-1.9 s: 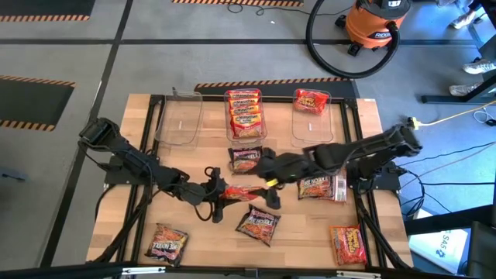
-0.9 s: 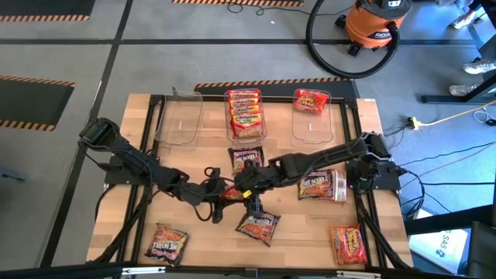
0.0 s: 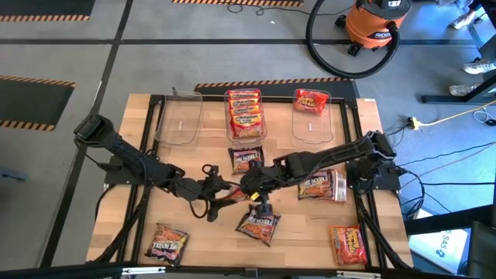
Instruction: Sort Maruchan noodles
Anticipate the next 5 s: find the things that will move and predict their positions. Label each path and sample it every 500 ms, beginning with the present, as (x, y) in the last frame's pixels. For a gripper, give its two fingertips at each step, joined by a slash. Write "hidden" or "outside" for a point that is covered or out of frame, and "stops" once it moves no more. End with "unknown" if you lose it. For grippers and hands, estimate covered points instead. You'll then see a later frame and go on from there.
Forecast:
red noodle packet: (244, 192) (258, 165) (287, 132) (307, 111) (311, 106) (310, 109) stops
robot's left gripper: (236, 191)/(236, 203) (233, 188)/(231, 201) (234, 168)/(233, 179) (233, 158)/(233, 170) stops
robot's right gripper: (246, 195)/(246, 190) (264, 172)/(263, 167) (286, 137)/(287, 132) (310, 113)/(312, 109) (311, 109)/(312, 105) (306, 113)/(307, 110) (307, 116)/(308, 110) (309, 109)/(311, 101) (313, 109)/(316, 101) stops

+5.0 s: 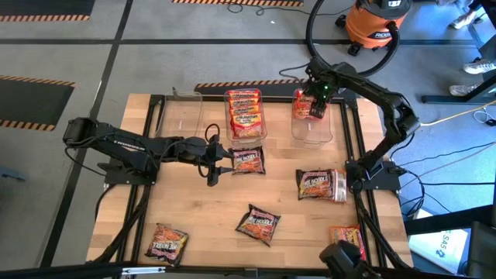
red noodle packet with white back: (332, 185) (332, 185) (332, 185) (332, 185) (332, 185) (332, 185) (324, 194) (319, 201) stops
black Fire Noodle packet: (315, 184) (315, 184) (315, 184) (311, 184) (299, 185) (292, 185) (289, 185) stops
robot's left gripper: (235, 158)/(235, 170) (235, 159)/(235, 170) (233, 179)/(233, 190) (232, 183)/(232, 195) stops
robot's right gripper: (315, 109)/(318, 101) (315, 127)/(319, 119) (326, 173)/(330, 165) (317, 190)/(320, 182) (296, 191)/(297, 182) (325, 185)/(329, 177) (321, 197)/(324, 189) (314, 201)/(317, 193) (302, 215)/(305, 207) (300, 208)/(303, 198) (298, 205)/(302, 193)

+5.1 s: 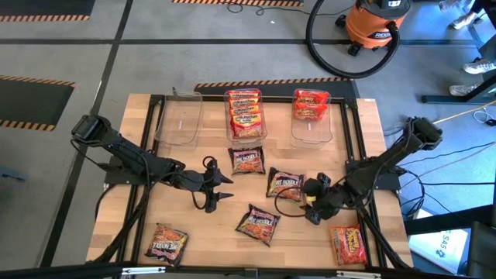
red noodle packet with white back: (318, 201) (317, 200) (317, 200) (317, 199) (316, 198) (316, 198) (301, 210) stops
robot's left gripper: (233, 183)/(233, 195) (233, 184)/(233, 196) (233, 184)/(233, 196) (233, 184)/(233, 196) (233, 184)/(233, 196) (234, 184)/(234, 196) (234, 180)/(235, 191) (235, 179)/(236, 192) (253, 191)/(253, 204) (283, 209)/(283, 222) (289, 213)/(289, 225)
robot's right gripper: (300, 207)/(305, 194) (301, 211)/(305, 197) (305, 204)/(312, 193) (305, 203)/(312, 195) (311, 198)/(312, 198) (310, 202)/(310, 202) (304, 204)/(304, 204) (308, 208)/(310, 204) (316, 220)/(321, 208) (313, 226)/(318, 215) (308, 219)/(312, 207)

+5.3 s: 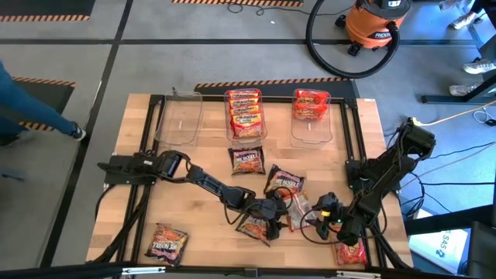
red noodle packet with white back: (299, 212) (297, 213) (295, 214) (293, 215) (292, 216) (290, 220) (290, 222) (292, 222) (293, 229) (292, 235) (289, 224)
robot's left gripper: (288, 213)/(289, 225) (288, 214)/(289, 226) (290, 218)/(290, 231) (291, 218)/(291, 231) (293, 219)/(292, 232) (283, 211)/(282, 224) (271, 204)/(270, 218) (275, 205)/(270, 218) (286, 213)/(279, 223) (288, 225)/(282, 235) (283, 218)/(280, 225)
robot's right gripper: (305, 220)/(310, 209) (302, 226)/(305, 214) (300, 223)/(303, 211) (299, 221)/(301, 213) (299, 220)/(301, 214) (299, 222)/(300, 217) (299, 225)/(300, 219) (302, 226)/(302, 220) (303, 231)/(303, 225) (299, 232)/(298, 226) (299, 226)/(297, 217)

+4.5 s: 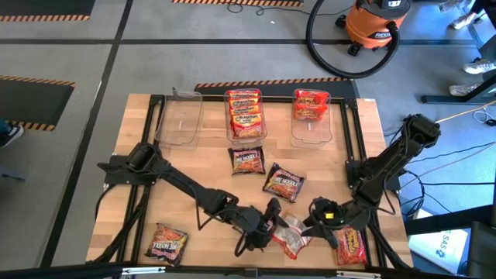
red noodle packet with white back: (292, 235) (289, 224) (280, 199) (278, 169) (282, 158) (285, 157) (292, 147) (300, 130) (308, 114) (309, 108) (308, 114)
robot's left gripper: (288, 225)/(282, 235) (283, 218)/(280, 225) (266, 193)/(265, 200) (265, 160)/(266, 166) (276, 146)/(277, 151) (280, 150)/(280, 156) (280, 148)/(281, 155) (262, 138)/(262, 146) (260, 155)/(260, 162) (265, 156)/(264, 164) (265, 160)/(264, 168)
robot's right gripper: (299, 232)/(298, 226) (299, 226)/(297, 217) (301, 211)/(299, 196) (287, 176)/(289, 162) (284, 159)/(288, 146) (282, 161)/(285, 148) (283, 156)/(283, 153) (289, 145)/(290, 142) (311, 120)/(312, 117) (313, 120)/(314, 117) (307, 124)/(308, 122)

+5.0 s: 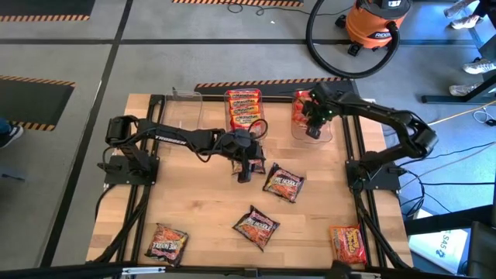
red noodle packet: (348, 245) (348, 245) (348, 245) (348, 245) (348, 245) (348, 245) (348, 245) (348, 245) (348, 245) (333, 235) (306, 215)
robot's left gripper: (265, 160)/(264, 168) (265, 162)/(264, 171) (265, 167)/(263, 174) (265, 166)/(263, 174) (265, 168)/(263, 176) (266, 170)/(264, 178) (268, 184)/(266, 192) (265, 188)/(266, 196) stops
robot's right gripper: (307, 124)/(308, 122) (305, 125)/(306, 123) (307, 122)/(311, 114) (312, 116)/(316, 108) (314, 114)/(318, 105) (307, 129)/(311, 120) (308, 178)/(310, 168) (325, 228)/(328, 219) (343, 249)/(349, 241) (326, 239)/(330, 229) (299, 217)/(302, 207)

